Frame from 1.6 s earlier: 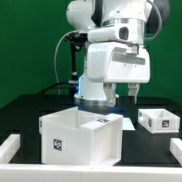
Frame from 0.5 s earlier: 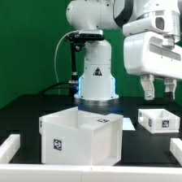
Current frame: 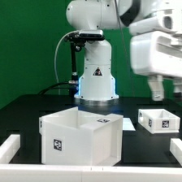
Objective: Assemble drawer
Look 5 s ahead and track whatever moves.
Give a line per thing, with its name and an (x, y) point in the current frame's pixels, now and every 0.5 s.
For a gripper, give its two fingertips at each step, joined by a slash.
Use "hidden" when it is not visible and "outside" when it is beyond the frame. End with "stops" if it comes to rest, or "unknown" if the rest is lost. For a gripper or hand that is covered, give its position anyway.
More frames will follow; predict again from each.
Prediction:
gripper: (164, 100)/(179, 101) outside outside outside outside outside outside outside (180, 114)/outside (142, 106)/(160, 107) (139, 108)/(158, 109)

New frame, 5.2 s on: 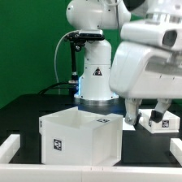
gripper: (134, 124)/(153, 122) (135, 129)/(153, 125) (134, 131)/(148, 124) (131, 135)/(146, 127) (134, 135)/(149, 128) (134, 132)/(152, 129) (123, 136)/(139, 130) (121, 138)/(137, 132) (118, 142)/(134, 135) (111, 145)/(127, 137) (106, 148)/(122, 140)

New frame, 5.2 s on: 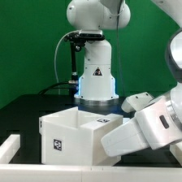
large white drawer housing: (82, 138) (79, 138) (83, 136) (104, 124) (111, 104) (116, 109) (143, 115) (145, 118) (146, 125) (152, 133) (158, 136)
gripper: (108, 147)/(121, 141) (113, 144)/(115, 143) (119, 136)/(120, 136) (137, 111)/(138, 111) (138, 83)/(139, 83) (131, 81)/(131, 81) (152, 83)/(152, 83) (147, 85)/(147, 85) (146, 89)/(146, 89) (152, 103)/(152, 102) (162, 106)/(162, 106)

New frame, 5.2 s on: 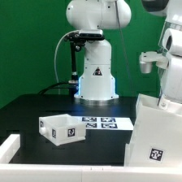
large white drawer housing: (159, 136) (158, 136) (156, 136) (158, 137) (162, 139) stops
gripper: (163, 107)/(162, 106) (162, 104)/(162, 104) (157, 104)/(157, 104) (155, 108)/(154, 107) (157, 110)/(157, 109) (159, 109)/(159, 108) (158, 112)/(156, 106) (166, 119)/(155, 109) (165, 109)/(154, 100) (157, 84)/(147, 79) (113, 85)/(103, 77)

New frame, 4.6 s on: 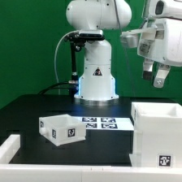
small white drawer with knob: (62, 129) (62, 129) (62, 129) (62, 129) (62, 129) (62, 129) (62, 129) (63, 130) (64, 130) (78, 134) (81, 136)
gripper: (156, 85)/(147, 79) (105, 86)/(97, 77) (108, 86)/(99, 77) (68, 104)/(61, 91) (66, 108)/(58, 95) (56, 116)/(45, 106) (57, 129)/(46, 117) (54, 127)/(48, 121) (51, 124)/(50, 123) (67, 124)/(66, 122) (73, 126)/(73, 125)

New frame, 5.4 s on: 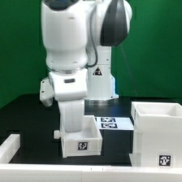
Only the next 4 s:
small white drawer with knob: (80, 137) (78, 138) (76, 139) (71, 139) (68, 138) (73, 143) (76, 146) (85, 147) (89, 146)
gripper: (72, 124)/(72, 123) (75, 125)/(75, 124) (71, 124)/(71, 123) (69, 123)/(69, 123) (65, 125)/(66, 124) (72, 129)/(72, 129) (72, 132)/(72, 131) (90, 133)/(90, 132) (89, 132)/(90, 132)

